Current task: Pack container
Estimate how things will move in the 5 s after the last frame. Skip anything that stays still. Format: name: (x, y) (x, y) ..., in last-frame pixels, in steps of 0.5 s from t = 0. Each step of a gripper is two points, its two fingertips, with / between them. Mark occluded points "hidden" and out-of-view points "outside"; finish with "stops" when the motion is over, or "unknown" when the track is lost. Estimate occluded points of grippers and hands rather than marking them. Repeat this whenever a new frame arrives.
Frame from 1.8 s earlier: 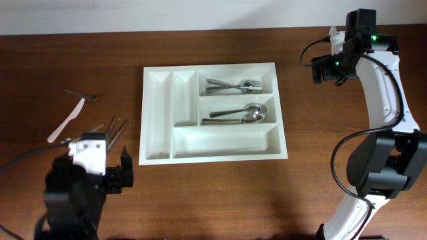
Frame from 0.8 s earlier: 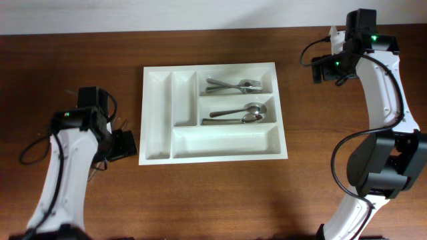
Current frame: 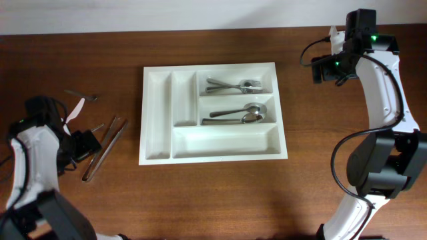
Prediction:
metal tongs: (105, 149) (105, 149) (103, 148) (91, 145) (97, 122) (109, 101) (212, 119) (220, 137) (222, 142) (223, 146) (223, 147)
pink plastic knife: (67, 120) (67, 120) (67, 120) (56, 118) hidden hidden (56, 118) stops
small metal teaspoon: (83, 134) (83, 134) (84, 134) hidden hidden (69, 133) stops
robot's left gripper: (65, 173)/(96, 153) (85, 178)/(114, 165) (91, 166)/(105, 160) (97, 159)/(97, 159) (105, 156)/(107, 155) (110, 115)/(113, 114) (197, 124)/(198, 127) (202, 138)/(202, 142) (205, 117)/(206, 142) (201, 99)/(209, 128) (150, 70)/(169, 71)

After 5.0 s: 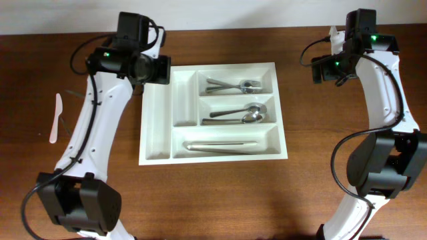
robot's left gripper: (150, 70)/(169, 71) (63, 121)/(94, 104) (40, 153)/(73, 139) (47, 163)/(78, 147) (46, 146)/(75, 129) (45, 137)/(73, 124) (31, 130)/(60, 120) (41, 134)/(63, 126) (52, 127)/(69, 121) (67, 120)/(67, 120) (67, 121)/(69, 120)

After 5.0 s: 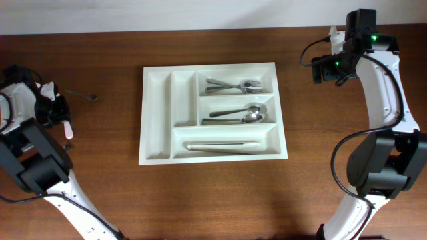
pink plastic knife: (63, 114) (49, 96) (115, 71) (156, 80) (188, 88) (186, 95) (185, 102) stops
robot's left gripper: (67, 121)/(69, 120) (54, 101)/(56, 101) (116, 78)/(118, 78) (196, 79)/(198, 79) (187, 94)/(189, 93) (186, 97)/(189, 96) (176, 101)/(198, 99) (137, 76)/(161, 70) (86, 85)/(111, 82) (91, 103)/(117, 108) (79, 92)/(105, 101)

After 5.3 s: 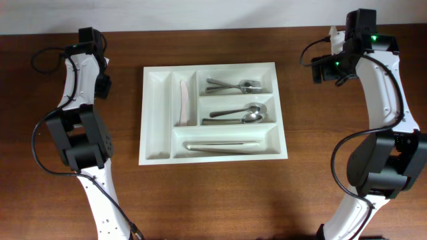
small metal teaspoon: hidden hidden (81, 95) hidden hidden hidden hidden (163, 110) stops
robot's left gripper: (74, 86)/(98, 95) (78, 92)/(100, 100) (87, 98)/(93, 101) (89, 99)/(89, 99) (105, 77)/(105, 77) (144, 90)/(144, 90) (159, 93)/(159, 93) (157, 92)/(160, 94) (129, 82)/(139, 86) (107, 75)/(119, 73) (114, 104)/(125, 100)

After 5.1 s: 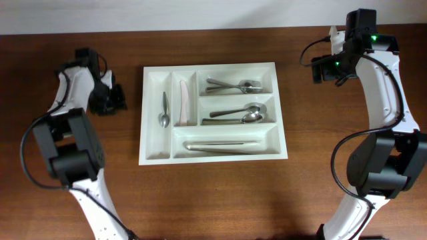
small metal teaspoon: hidden hidden hidden hidden (69, 134) (69, 134) (69, 134) (69, 134) (69, 133) (73, 116) (77, 98)
robot's left gripper: (116, 113)/(127, 108) (93, 92)/(110, 83) (68, 118)/(89, 89) (81, 161)/(85, 127) (61, 168)/(61, 141) (64, 168)/(67, 142) (64, 168)/(67, 137) (64, 162)/(67, 140) (67, 153)/(67, 150) (68, 140)/(68, 140) (59, 107)/(59, 107)

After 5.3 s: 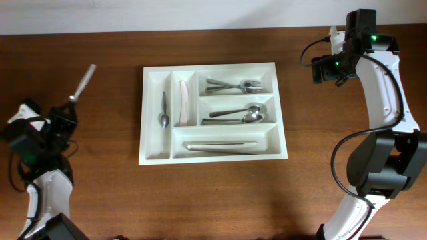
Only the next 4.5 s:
small metal teaspoon: (79, 88) (127, 110) (143, 113) hidden hidden hidden (152, 105) (156, 110) stops
robot's left gripper: (73, 105)/(73, 105) (115, 120)/(115, 120) (129, 123)/(129, 123) (140, 126)/(140, 126) (132, 126)/(132, 126) (138, 118)/(138, 118) (143, 114)/(145, 112) (135, 120)/(160, 102) (104, 100)/(136, 82) (56, 138)/(93, 118)

